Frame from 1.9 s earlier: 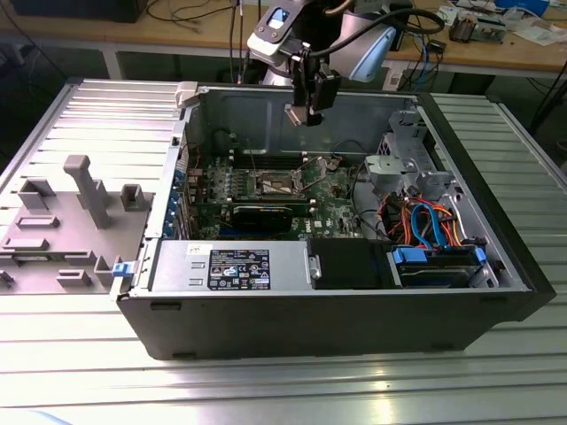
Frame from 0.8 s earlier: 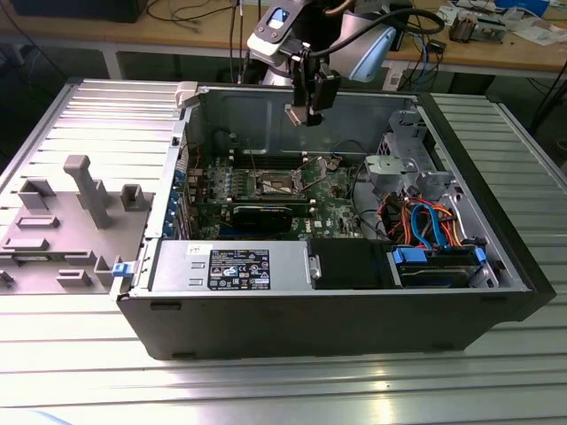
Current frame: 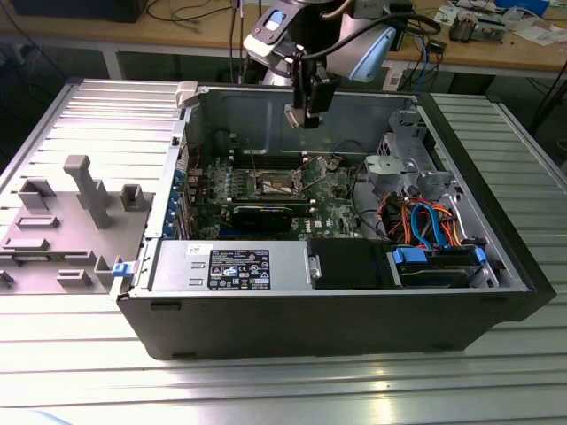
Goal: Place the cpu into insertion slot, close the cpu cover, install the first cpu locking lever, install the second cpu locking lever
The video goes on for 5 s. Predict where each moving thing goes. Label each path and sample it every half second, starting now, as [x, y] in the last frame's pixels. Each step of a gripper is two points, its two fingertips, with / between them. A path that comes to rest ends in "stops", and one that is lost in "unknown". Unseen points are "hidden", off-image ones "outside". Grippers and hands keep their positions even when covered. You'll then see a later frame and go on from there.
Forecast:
square silver CPU: [303, 116] [303, 118] [302, 121] [301, 124] [301, 125] [301, 125] [301, 126] [301, 127] stops
gripper: [309, 126]/[300, 110] [307, 128]/[300, 112] [306, 131]/[300, 115] [304, 134]/[300, 117] [303, 135]/[299, 118] [303, 135]/[299, 119] [303, 135]/[299, 119] [303, 136]/[299, 119] [303, 138]/[299, 121] stops

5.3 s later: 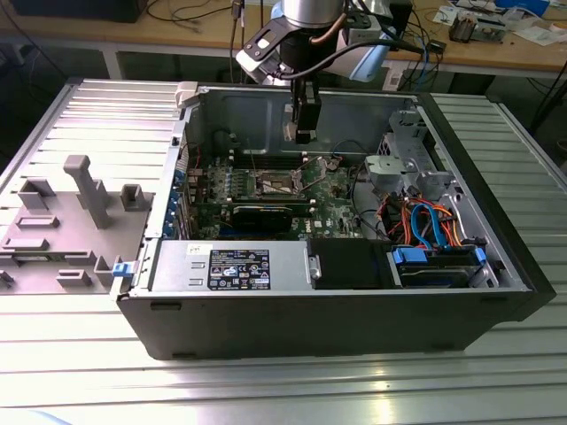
square silver CPU: [300, 131] [300, 131] [300, 132] [300, 133] [299, 134] [299, 134] [298, 138] [297, 141] stops
gripper: [301, 142]/[299, 125] [301, 142]/[299, 125] [301, 142]/[299, 125] [300, 144]/[299, 127] [300, 144]/[299, 127] [300, 144]/[299, 127] [300, 146]/[299, 129] [298, 150]/[296, 133] stops

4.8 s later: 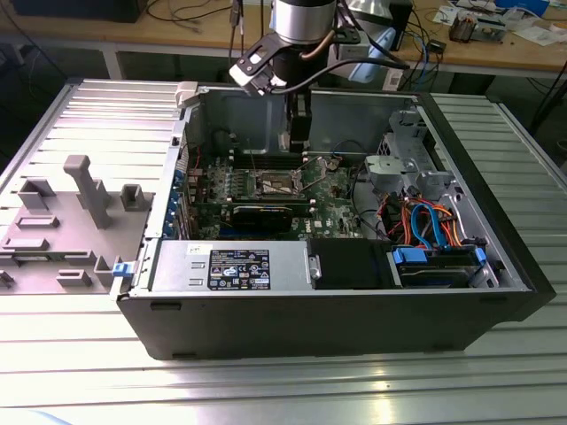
square silver CPU: [294, 142] [292, 144] [291, 147] [290, 151] [288, 155] [287, 160] [286, 162] [286, 162] [285, 163] [284, 166] [283, 169]
gripper: [295, 151]/[293, 134] [293, 153]/[292, 136] [293, 157]/[291, 140] [289, 162]/[288, 145] [288, 167]/[287, 150] [287, 170]/[285, 153] [286, 171]/[284, 155] [285, 172]/[284, 155] [285, 172]/[284, 155] [285, 172]/[284, 155] [283, 179]/[282, 163]

